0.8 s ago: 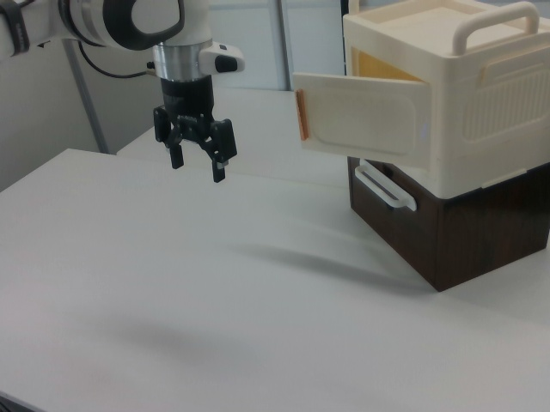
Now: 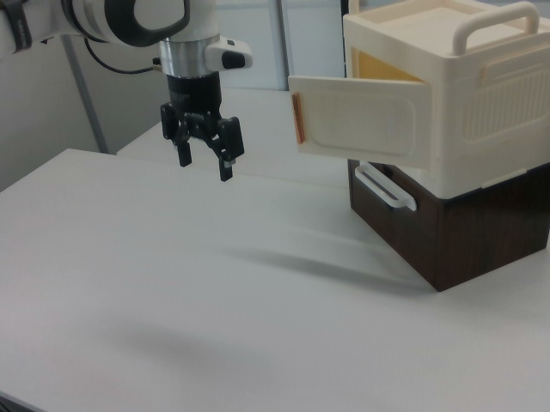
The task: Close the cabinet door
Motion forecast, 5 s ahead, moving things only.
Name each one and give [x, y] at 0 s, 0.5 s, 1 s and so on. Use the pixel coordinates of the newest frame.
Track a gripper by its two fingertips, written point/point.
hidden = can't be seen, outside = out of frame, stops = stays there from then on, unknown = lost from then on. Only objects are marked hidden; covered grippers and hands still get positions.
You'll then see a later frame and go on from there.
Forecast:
cream cabinet door with orange handle: [361, 120] [360, 121] [359, 122] [360, 122] [365, 118] [371, 115] [376, 112] [382, 110] [388, 108] stops
gripper: [227, 179]/[190, 166] [220, 178]/[205, 173] [263, 151]/[256, 150] [298, 136]/[294, 135] [320, 121]/[316, 120] [330, 111]/[327, 109] [338, 94]/[333, 91] [347, 86]/[341, 84] [368, 86]/[363, 84] [386, 97]/[381, 95] [388, 98]/[382, 96]

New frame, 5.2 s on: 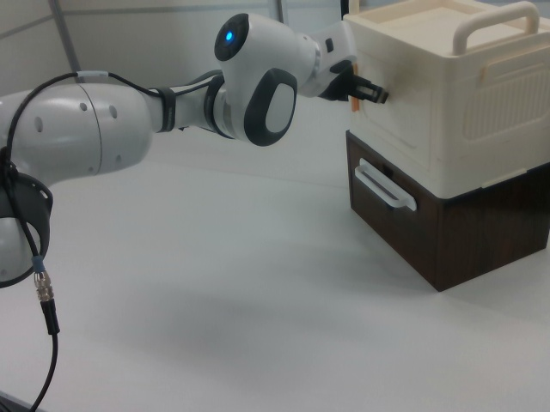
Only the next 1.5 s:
gripper: [385, 98]/[379, 96] [327, 127]/[322, 125] [244, 161]/[238, 159] [193, 174]/[168, 164]

